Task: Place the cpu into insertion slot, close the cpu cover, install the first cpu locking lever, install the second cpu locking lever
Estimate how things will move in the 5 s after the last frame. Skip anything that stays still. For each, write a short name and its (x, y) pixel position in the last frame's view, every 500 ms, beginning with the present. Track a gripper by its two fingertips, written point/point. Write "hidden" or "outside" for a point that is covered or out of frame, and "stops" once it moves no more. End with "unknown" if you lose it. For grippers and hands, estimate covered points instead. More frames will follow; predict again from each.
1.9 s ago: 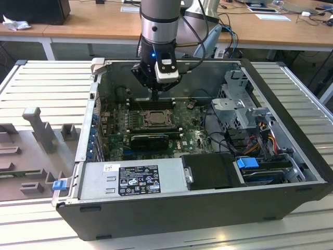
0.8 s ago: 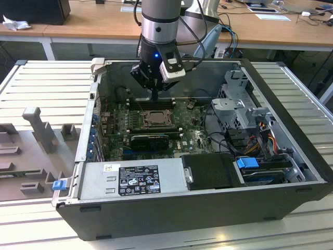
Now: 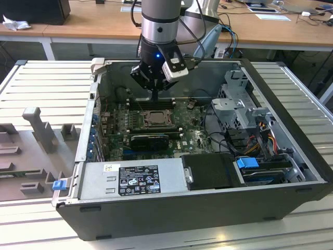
gripper: (155, 100)/(155, 100) (151, 100)/(151, 100) (148, 100)/(148, 100) (145, 101)/(144, 101) (141, 101)/(141, 101) (140, 101)/(140, 101) (138, 101)/(138, 101) (134, 101)/(133, 101) (132, 102)/(131, 102) (130, 99)/(129, 99) (132, 98)/(132, 98)

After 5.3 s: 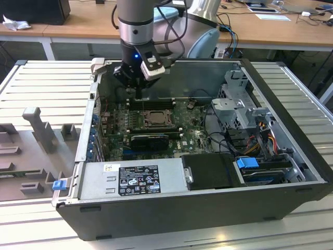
metal cpu locking lever: (143, 104) (148, 105) (154, 106) (154, 106) (154, 106) (154, 107) (155, 107) (155, 108) (155, 109) stops
gripper: (140, 98)/(139, 98) (151, 99)/(151, 99) (154, 99)/(153, 99) (154, 101)/(154, 101) (155, 102)/(155, 102) (157, 103)/(156, 103) (158, 104)/(158, 104) (159, 105)/(159, 105) (160, 106)/(160, 106) stops

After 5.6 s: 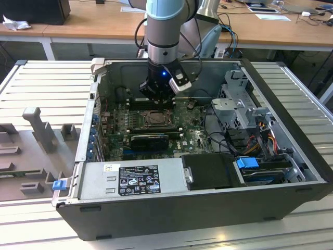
gripper: (160, 109)/(160, 109) (160, 109)/(160, 109) (160, 110)/(160, 110) (161, 109)/(160, 109) (161, 105)/(161, 105) (161, 106)/(161, 106) (161, 106)/(161, 106) (161, 107)/(161, 107) (161, 104)/(161, 104) (162, 98)/(162, 98) (162, 101)/(162, 101)

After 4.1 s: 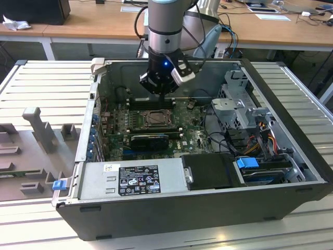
gripper: (161, 103)/(161, 103) (162, 98)/(162, 98) (162, 102)/(162, 102) (163, 109)/(163, 109) (163, 114)/(162, 114) (163, 117)/(162, 117) (161, 120)/(161, 120) (156, 121)/(155, 121) (153, 123)/(153, 123) (153, 125)/(152, 125) (150, 126)/(149, 126)

